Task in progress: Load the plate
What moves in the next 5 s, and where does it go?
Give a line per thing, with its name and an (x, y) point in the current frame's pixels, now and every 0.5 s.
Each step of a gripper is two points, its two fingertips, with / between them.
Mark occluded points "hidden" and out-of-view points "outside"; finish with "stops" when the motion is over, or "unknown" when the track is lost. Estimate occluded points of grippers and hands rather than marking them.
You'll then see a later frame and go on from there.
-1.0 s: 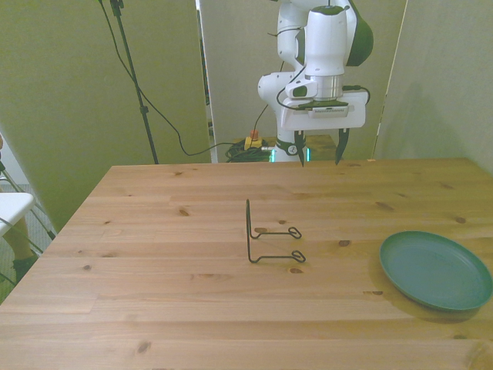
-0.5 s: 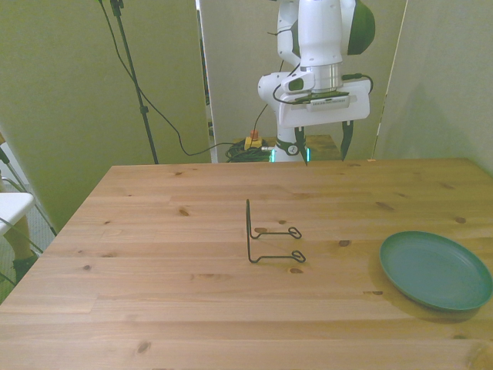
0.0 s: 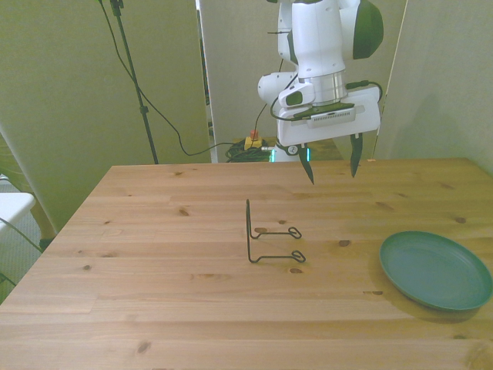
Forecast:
teal plate: (436, 271) (436, 271) (436, 271) (436, 271) (436, 271) (437, 271) (439, 271) (439, 271) (425, 258) (391, 226) (356, 195)
robot gripper: (313, 185)/(354, 177) (310, 183)/(353, 173) (319, 217)/(365, 203) (337, 252)/(383, 237) (361, 276)/(405, 261) (390, 283)/(432, 267) (393, 284)/(426, 271) (393, 284)/(409, 277) (380, 266)/(384, 263) (346, 221)/(351, 219) (313, 176)/(319, 175)

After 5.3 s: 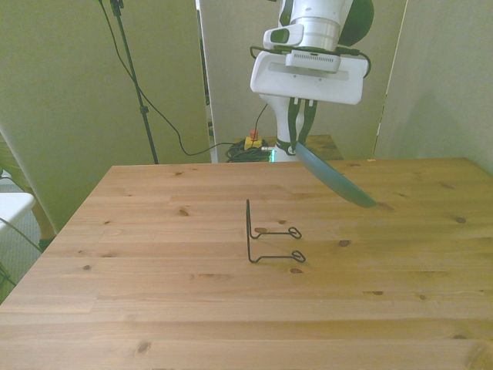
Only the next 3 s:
teal plate: (335, 176) (285, 179) (257, 176) (253, 193) (260, 214) (265, 219) (267, 218)
robot gripper: (293, 150)/(299, 149) (251, 145)/(257, 144) (229, 139)/(235, 137) (227, 155)/(234, 152) (234, 177)/(242, 172) (240, 183)/(248, 177) (241, 181)/(250, 180)

